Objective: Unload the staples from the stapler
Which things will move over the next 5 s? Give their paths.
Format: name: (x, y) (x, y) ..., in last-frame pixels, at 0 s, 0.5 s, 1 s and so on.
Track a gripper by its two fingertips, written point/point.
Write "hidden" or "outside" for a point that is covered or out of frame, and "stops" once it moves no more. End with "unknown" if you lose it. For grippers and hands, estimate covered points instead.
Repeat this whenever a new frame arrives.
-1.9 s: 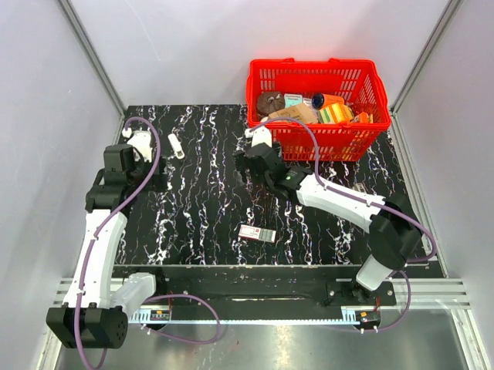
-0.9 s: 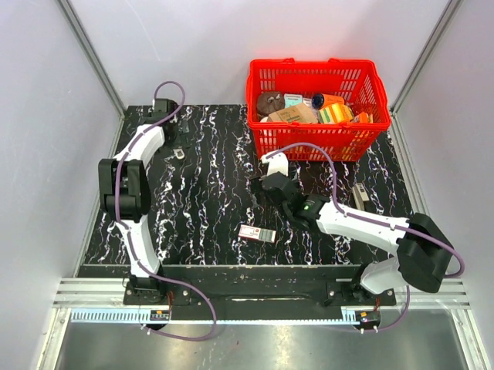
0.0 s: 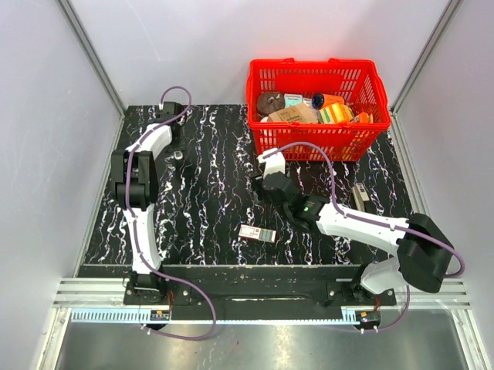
small white stapler: (177, 146) (175, 166) (187, 190) (193, 198) (193, 198) (193, 198) (193, 198) (195, 198) (191, 199) (182, 193) (178, 189)
left gripper: (171, 149)/(182, 147) (170, 168)/(181, 166) (180, 195)/(191, 196) (185, 196)/(201, 197) (162, 186)/(164, 160) (150, 194)/(149, 164) (151, 200)/(149, 171) (151, 203)/(150, 174) (154, 202)/(153, 173) (162, 203)/(160, 174) (168, 207)/(167, 181)
right gripper: (252, 180)/(259, 202) (252, 180)/(259, 202) (252, 183)/(260, 204) (241, 174)/(247, 194) (212, 165)/(216, 185) (189, 186)/(203, 192) (183, 198)/(201, 199) (187, 201)/(202, 200) (186, 201)/(198, 201) (183, 189)/(188, 199) (184, 182)/(183, 197)

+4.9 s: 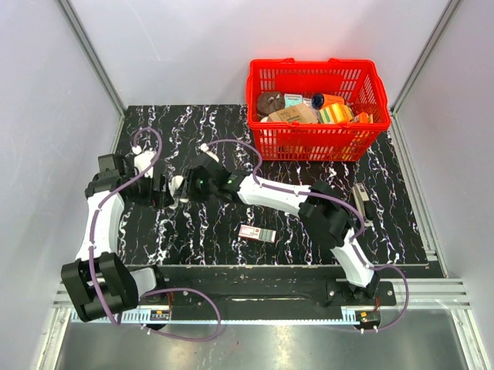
small white stapler: (178, 190) (181, 181) (182, 182) (181, 183) (180, 184) (179, 186) (180, 184) (187, 185) (196, 185) (201, 193) (191, 202)
left gripper: (168, 207)/(166, 179) (168, 211)/(171, 189) (170, 211)/(172, 190) (171, 210)/(173, 191) (170, 209)/(172, 193) (167, 209)/(170, 194) (164, 203)/(166, 191) (173, 201)/(173, 191) (179, 201)/(177, 186) (171, 199)/(174, 181) (162, 202)/(171, 184)
right gripper: (183, 183)/(182, 199) (188, 177)/(186, 190) (188, 177)/(186, 189) (187, 178)/(185, 189) (185, 180)/(183, 190) (187, 182)/(185, 191) (194, 181)/(193, 191) (200, 180)/(200, 192) (205, 178)/(206, 191) (202, 188)/(209, 196) (186, 201)/(199, 202)

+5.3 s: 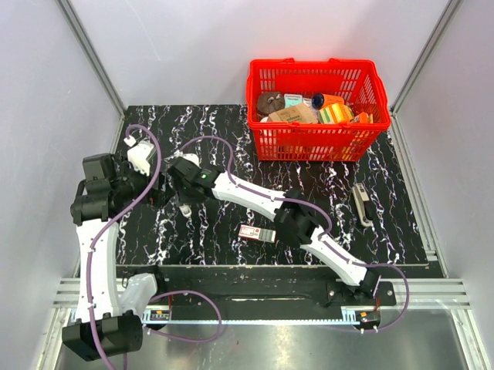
beige and black stapler: (363, 204) (363, 204) (363, 204) (362, 204) (359, 205) (337, 204) (292, 192) (253, 178) (234, 178) (226, 175) (224, 173)
left gripper: (161, 207)/(170, 187) (162, 209)/(170, 189) (165, 209)/(175, 192) (168, 209)/(178, 193) (168, 210)/(178, 194) (172, 212)/(182, 196) (183, 214)/(194, 200) (196, 214)/(207, 202) (206, 212)/(217, 201) (211, 209)/(221, 197) (210, 205)/(218, 192)
right gripper: (175, 200)/(189, 201) (211, 189)/(225, 195) (319, 163)/(333, 175) (339, 180)/(355, 188) (347, 192)/(362, 196) (335, 195)/(347, 200) (292, 183)/(301, 191) (257, 170)/(261, 181) (238, 170)/(240, 181) (230, 169)/(232, 180) (227, 171)/(229, 182)

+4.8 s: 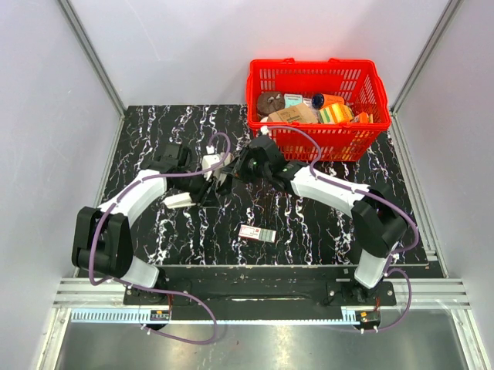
beige and black stapler: (225, 174) (222, 172) (223, 168) (229, 172) (238, 176) (247, 182) (255, 188) (274, 193) (304, 199) (309, 205) (310, 207)
left gripper: (211, 207)/(219, 193) (209, 202)/(216, 189) (210, 195)/(215, 183) (213, 193)/(216, 183) (221, 181)/(221, 172) (231, 186)/(230, 176) (238, 192)/(238, 181) (224, 198)/(229, 184) (190, 203)/(200, 193) (180, 217)/(191, 204) (171, 217)/(182, 203)
right gripper: (228, 170)/(230, 180) (226, 172)/(227, 184) (224, 176)/(225, 187) (232, 180)/(233, 193) (244, 186)/(244, 199) (254, 192)/(256, 205) (262, 192)/(265, 206) (275, 190)/(281, 199) (297, 204)/(310, 202) (299, 210)/(315, 209) (271, 203)/(286, 207)

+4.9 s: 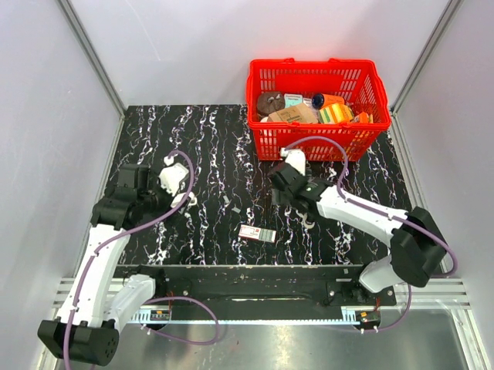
right gripper: (274, 202)/(289, 207) (252, 207)/(264, 209) (233, 212)/(241, 211) (234, 212)/(240, 210) (235, 210)/(241, 208) (248, 218)/(253, 217) (258, 226)/(263, 225) (259, 231)/(264, 231) stops

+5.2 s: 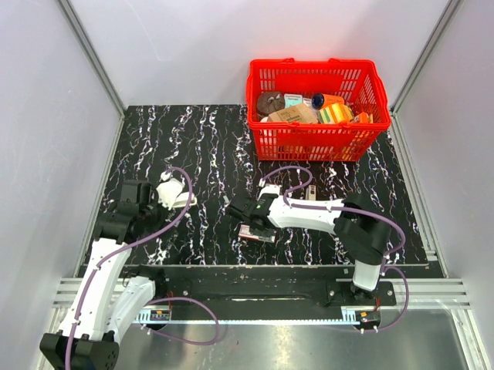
left gripper: (168, 224)/(177, 210) (168, 225)/(177, 210) (168, 225)/(178, 210) (167, 222)/(177, 208) (183, 210)/(194, 196) (216, 198)/(228, 191) (222, 200)/(233, 197) (222, 200)/(232, 198) (225, 199)/(230, 198) (228, 196)/(232, 195) (228, 187)/(233, 187)
right gripper: (259, 234)/(265, 234) (257, 234)/(265, 234) (242, 222)/(252, 224) (233, 205)/(244, 206) (239, 201)/(250, 201) (265, 200)/(275, 204) (274, 198)/(284, 203) (277, 198)/(287, 202) (279, 197)/(289, 202) (279, 197)/(289, 202) (280, 192)/(291, 197)

